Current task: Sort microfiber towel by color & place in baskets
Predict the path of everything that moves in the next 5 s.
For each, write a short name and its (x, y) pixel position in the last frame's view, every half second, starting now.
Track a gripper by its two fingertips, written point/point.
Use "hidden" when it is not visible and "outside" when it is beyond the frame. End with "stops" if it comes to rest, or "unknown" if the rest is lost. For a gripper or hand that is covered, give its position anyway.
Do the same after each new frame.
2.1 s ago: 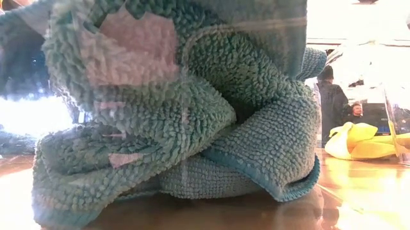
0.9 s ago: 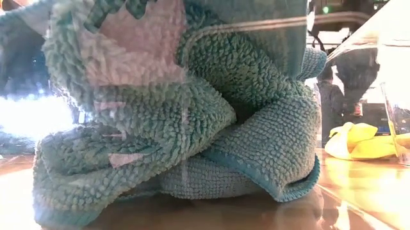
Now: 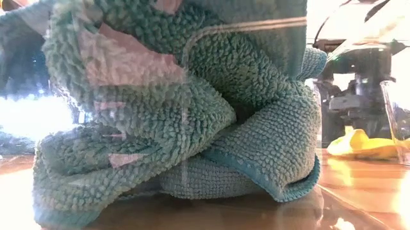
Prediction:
yellow microfiber towel: (365, 146) (352, 97) (340, 15) hidden hidden hidden hidden hidden hidden hidden hidden
black robot gripper: (352, 144)/(372, 143) (344, 92)/(355, 92) (336, 6)/(346, 6) outside outside outside outside outside outside outside outside

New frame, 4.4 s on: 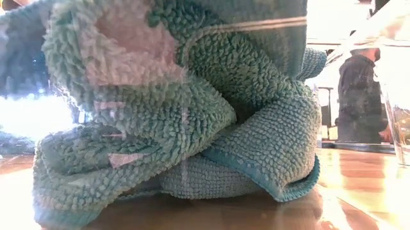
teal microfiber towel: (173, 102) (173, 102) (173, 102) (173, 102) (173, 102) (173, 102) (173, 102) (173, 102) (173, 103) (173, 105) (157, 120)

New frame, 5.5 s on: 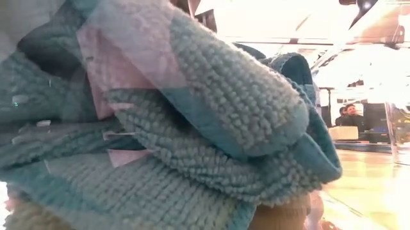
teal microfiber towel: (154, 121) (149, 115) (160, 98) (161, 100) (153, 100) (161, 101) stops

